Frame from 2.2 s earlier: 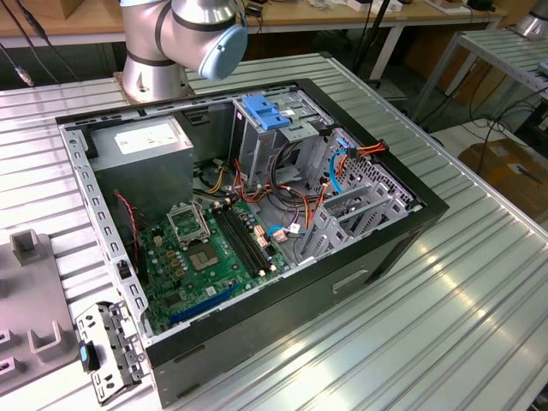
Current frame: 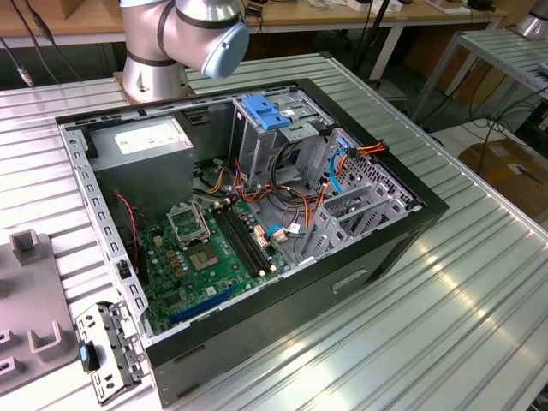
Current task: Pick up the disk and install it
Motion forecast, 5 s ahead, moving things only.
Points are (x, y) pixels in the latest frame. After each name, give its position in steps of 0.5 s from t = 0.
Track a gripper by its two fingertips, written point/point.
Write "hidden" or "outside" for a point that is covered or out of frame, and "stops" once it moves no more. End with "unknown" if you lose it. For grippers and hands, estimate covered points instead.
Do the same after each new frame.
hard disk in blue caddy: hidden hidden hidden hidden (0, 79) (0, 77) (0, 75) (0, 74) (3, 73) (9, 72) (19, 72)

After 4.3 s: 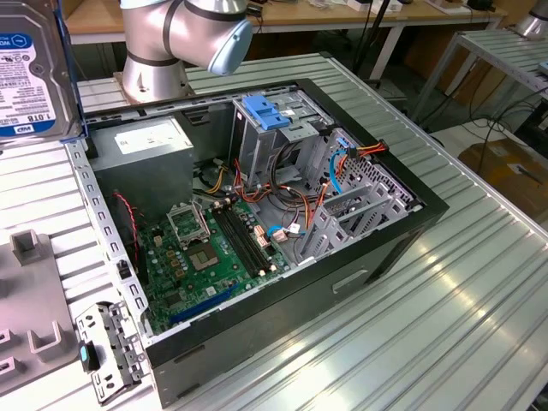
hard disk in blue caddy: (5, 73) (15, 72) (25, 71) (35, 71) (45, 70) (55, 69) (66, 68) (77, 67) (88, 66) (100, 66) (111, 65)
gripper: outside outside outside outside outside (3, 32)/(8, 48) (15, 31)/(20, 48) (28, 31)/(33, 48) (40, 31)/(46, 47) (55, 30)/(62, 46) (70, 29)/(77, 45)

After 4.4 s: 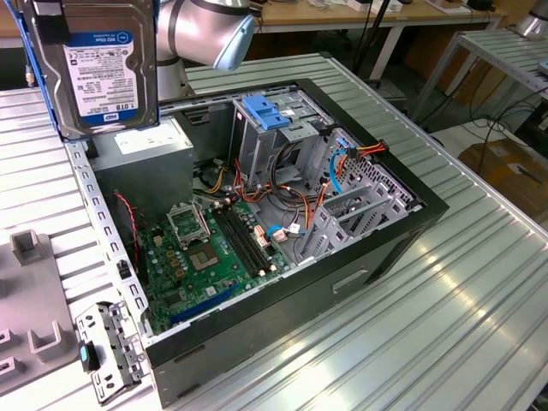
hard disk in blue caddy: (98, 66) (109, 65) (119, 64) (130, 63) (141, 63) (148, 65) (154, 67) (154, 67) (155, 67) (156, 69) (159, 69)
gripper: (53, 30)/(59, 46) (67, 30)/(74, 45) (78, 29)/(85, 44) (93, 28)/(100, 43) (105, 28)/(113, 43) (112, 32)/(120, 47) (116, 34)/(125, 49) (117, 34)/(125, 48) (117, 34)/(126, 49) (118, 35)/(127, 51) (121, 39)/(129, 54)

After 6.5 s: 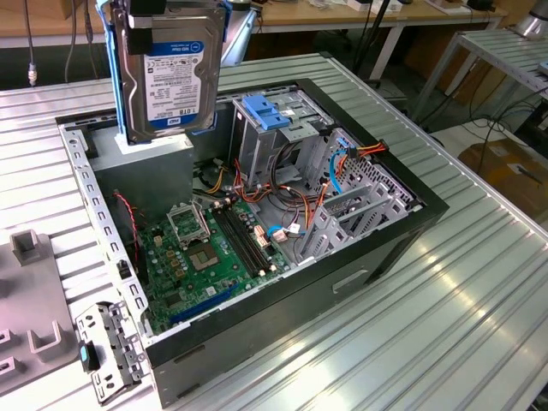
hard disk in blue caddy: (169, 72) (169, 72) (169, 72) (171, 74) (172, 75) (173, 76) (174, 78) (174, 79) (176, 80) (179, 85) (192, 84)
gripper: (132, 39)/(141, 54) (132, 39)/(141, 54) (133, 39)/(142, 54) (134, 41)/(143, 57) (135, 42)/(144, 58) (136, 44)/(145, 59) (136, 45)/(146, 60) (137, 45)/(146, 61) (138, 47)/(148, 63) (141, 51)/(151, 68) (157, 52)/(167, 68)

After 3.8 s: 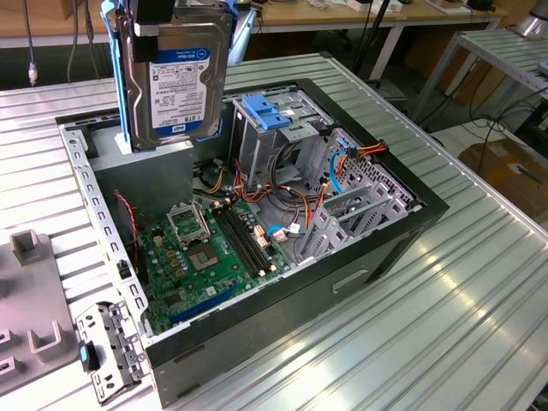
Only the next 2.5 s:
hard disk in blue caddy: (175, 79) (178, 83) (186, 85) (203, 83) (215, 83) (221, 87)
gripper: (137, 46)/(147, 62) (140, 50)/(150, 66) (145, 53)/(155, 69) (169, 50)/(180, 66) (183, 49)/(194, 65) (188, 54)/(200, 70)

